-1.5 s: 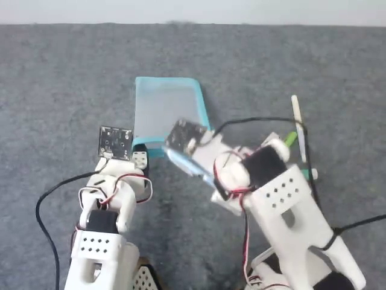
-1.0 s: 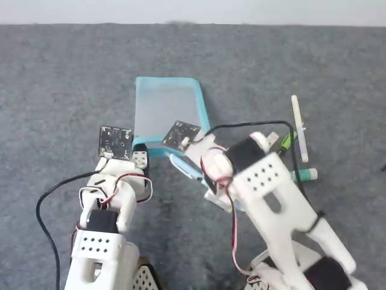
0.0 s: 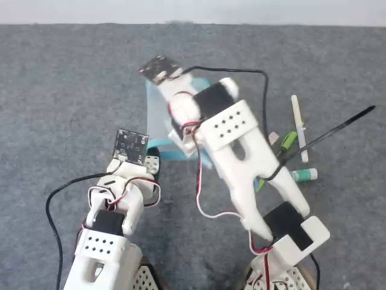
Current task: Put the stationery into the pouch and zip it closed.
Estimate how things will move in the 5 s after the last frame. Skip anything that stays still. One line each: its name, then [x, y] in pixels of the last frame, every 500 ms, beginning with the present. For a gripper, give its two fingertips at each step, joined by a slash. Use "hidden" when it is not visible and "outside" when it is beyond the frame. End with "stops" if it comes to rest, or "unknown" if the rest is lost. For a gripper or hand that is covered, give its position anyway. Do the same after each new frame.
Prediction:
translucent blue zip pouch: [182, 119] [163, 117] [144, 114] [141, 114] [149, 116] [156, 117] [159, 118] [159, 118] [159, 118] [161, 117] [166, 117]
light blue pen: [185, 138] [169, 131] [153, 123] [154, 118] [165, 114] [177, 111] [182, 109] [182, 109] [182, 109] [183, 108] hidden
cream white pen: [299, 129] [299, 129] [299, 129] [299, 129] [299, 129] [299, 129] [301, 125] [305, 119] [255, 129] [204, 161] hidden
green and white glue stick: [298, 176] [296, 176] [294, 177] [293, 177] [292, 177] [291, 177] [290, 177] [290, 177] [291, 177] [293, 176] [294, 176]
left gripper: [146, 147]/[151, 146] [130, 146]/[136, 144] [115, 145]/[120, 143] [110, 145]/[116, 142] [114, 145]/[119, 143] [117, 145]/[122, 143] [118, 146]/[124, 143] [118, 146]/[124, 143] [119, 145]/[124, 143] [121, 145]/[127, 142] [132, 145]/[137, 144]
right gripper: [171, 130]/[187, 118] [211, 130]/[229, 121] [251, 130]/[270, 124] [273, 131]/[291, 127] [282, 132]/[297, 130] [292, 134]/[303, 132] [298, 130]/[307, 129] [302, 123]/[310, 121] [256, 135]/[263, 130] [208, 168]/[213, 162] [193, 163]/[200, 156]

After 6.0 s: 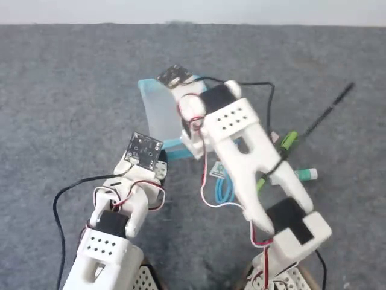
green and white glue stick: [294, 176] [294, 176] [294, 176] [304, 173] [313, 169] [323, 165] [321, 164] [319, 162] [301, 151] [229, 172] hidden
left gripper: [157, 148]/[162, 147] [139, 147]/[144, 146] [139, 147]/[144, 146] [139, 147]/[144, 146] [139, 147]/[144, 146] [139, 147]/[144, 146] [139, 147]/[144, 146] [139, 147]/[144, 146] [139, 147]/[144, 146] [139, 147]/[145, 146] [150, 148]/[155, 148]
right gripper: [182, 134]/[193, 126] [266, 130]/[283, 127] [282, 171]/[299, 170] [294, 168]/[309, 168] [305, 164]/[319, 166] [317, 161]/[329, 164] [315, 163]/[327, 166] [313, 165]/[325, 167] [296, 158]/[307, 159] [224, 176]/[233, 170] [191, 169]/[199, 161]

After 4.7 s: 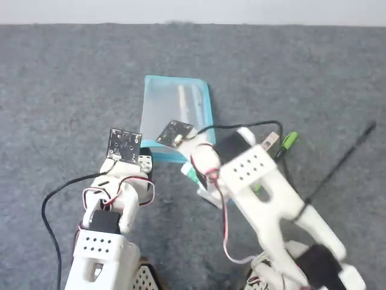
translucent blue zip pouch: [177, 120] [191, 122] [197, 123] [195, 122] [193, 124] stops
light blue pen: [198, 111] [211, 113] [218, 114] hidden hidden [213, 117] stops
cream white pen: [183, 110] [196, 111] [203, 112] hidden hidden [201, 115] stops
green and white glue stick: [201, 181] hidden hidden hidden [192, 101] stops
green and black marker: [275, 161] [275, 161] [275, 161] [275, 161] hidden [275, 161] [276, 161] [283, 150] [269, 136] [226, 156] [213, 186]
left gripper: [139, 147]/[145, 146] [157, 149]/[162, 149] [167, 151]/[173, 151] [165, 151]/[170, 151] [157, 150]/[163, 150] [151, 150]/[157, 149] stops
right gripper: [195, 183]/[203, 175] [188, 160]/[196, 152] [182, 145]/[193, 136] [189, 137]/[204, 126] [228, 141]/[244, 134] [262, 162]/[279, 161] [264, 166]/[278, 168] [278, 161]/[285, 163] [271, 158]/[278, 156] [238, 178]/[244, 173] [226, 200]/[230, 193]

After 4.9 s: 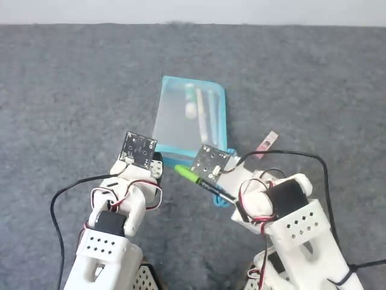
translucent blue zip pouch: [191, 124] [191, 124] [191, 124] [191, 124] [191, 124] [191, 123] [181, 124] [188, 123] stops
light blue pen: [213, 117] [213, 117] [213, 117] hidden hidden hidden [205, 118] [210, 116] stops
green and black marker: [213, 189] [209, 174] [205, 160] [201, 146] [197, 132] [192, 118] [180, 115] [184, 113] stops
left gripper: [151, 150]/[157, 149] [151, 150]/[157, 149] [151, 150]/[157, 149] [151, 149]/[157, 149] [151, 149]/[156, 148] [150, 148]/[156, 148] [135, 147]/[141, 146] [147, 147]/[153, 147] stops
right gripper: [227, 203]/[232, 196] [218, 186]/[223, 179] [209, 168]/[215, 163] [204, 155]/[212, 149] [202, 146]/[213, 138] [200, 136]/[214, 127] [239, 132]/[257, 127] [248, 145]/[267, 143] [257, 146]/[275, 149] [257, 145]/[275, 149] [260, 146]/[275, 151]

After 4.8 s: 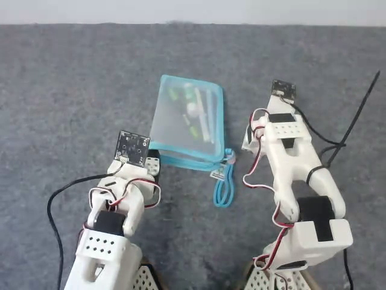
translucent blue zip pouch: [188, 123] [188, 123] [188, 124] [188, 124] [188, 124] [180, 118] [178, 117] [177, 117] [173, 117] [178, 119] [187, 121]
light blue pen: [210, 116] [210, 116] [210, 117] [210, 117] [210, 117] [199, 108] [195, 106] [194, 105] [192, 106] [198, 109] [207, 112]
cream white pen: [201, 115] [202, 115] [202, 115] [202, 115] [202, 115] hidden hidden [183, 105] [183, 106] [190, 108] [198, 111]
green and white glue stick: [191, 100] [191, 100] [191, 101] [191, 101] [191, 101] hidden [169, 95] [169, 95] [168, 94] [175, 95] [184, 97]
green and black marker: [184, 113] [184, 114] [184, 114] [184, 114] [184, 114] [172, 111] [168, 110] [168, 109] [164, 107] [170, 108] [178, 110]
pink eraser: hidden hidden [274, 156] [210, 167] hidden hidden hidden hidden [176, 128] [185, 131] [195, 135]
left gripper: [147, 147]/[153, 147] [147, 148]/[153, 148] [148, 149]/[153, 149] [148, 149]/[153, 149] [148, 149]/[153, 149] [158, 149]/[163, 148] [162, 149]/[167, 149] [163, 149]/[168, 149] [141, 147]/[146, 145] [143, 149]/[148, 147] [152, 152]/[157, 151]
right gripper: [258, 144]/[274, 149] [264, 150]/[277, 153] [270, 155]/[280, 156] [210, 173]/[217, 166] [185, 172]/[191, 166] [183, 141]/[191, 136] [179, 138]/[186, 133] [171, 143]/[183, 132] [219, 128]/[235, 121] [231, 133]/[247, 127] [231, 144]/[246, 139]

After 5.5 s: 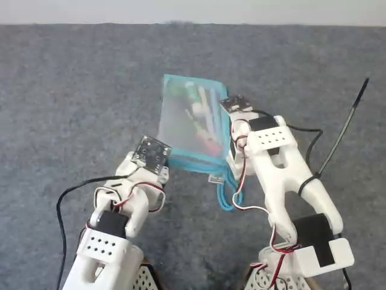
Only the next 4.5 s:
translucent blue zip pouch: [195, 124] [189, 124] [189, 124] [189, 124] [188, 124] [184, 121] [180, 120] stops
light blue pen: [215, 115] [212, 117] [212, 117] [212, 117] [210, 115] [206, 113] [200, 110] stops
cream white pen: [207, 114] [204, 115] [204, 115] [204, 115] [202, 113] [197, 110] [192, 108] stops
green and white glue stick: [194, 99] [192, 100] [192, 100] [192, 100] [190, 99] [184, 97] [178, 95] [176, 94] stops
green and black marker: [187, 111] [185, 112] [185, 112] [185, 112] [183, 111] [177, 108] [171, 106] stops
pink eraser: [206, 140] [201, 143] [201, 143] hidden hidden [196, 140] [195, 139] [195, 138] stops
left gripper: [161, 155]/[166, 155] [152, 153]/[157, 153] stops
right gripper: [231, 156]/[245, 150] [228, 153]/[242, 146] [218, 181]/[231, 170] [213, 176]/[226, 166] [214, 178]/[226, 169] [214, 174]/[223, 167] [219, 167]/[226, 163] [223, 163]/[229, 160] [225, 160]/[230, 157] [226, 157]/[232, 154]

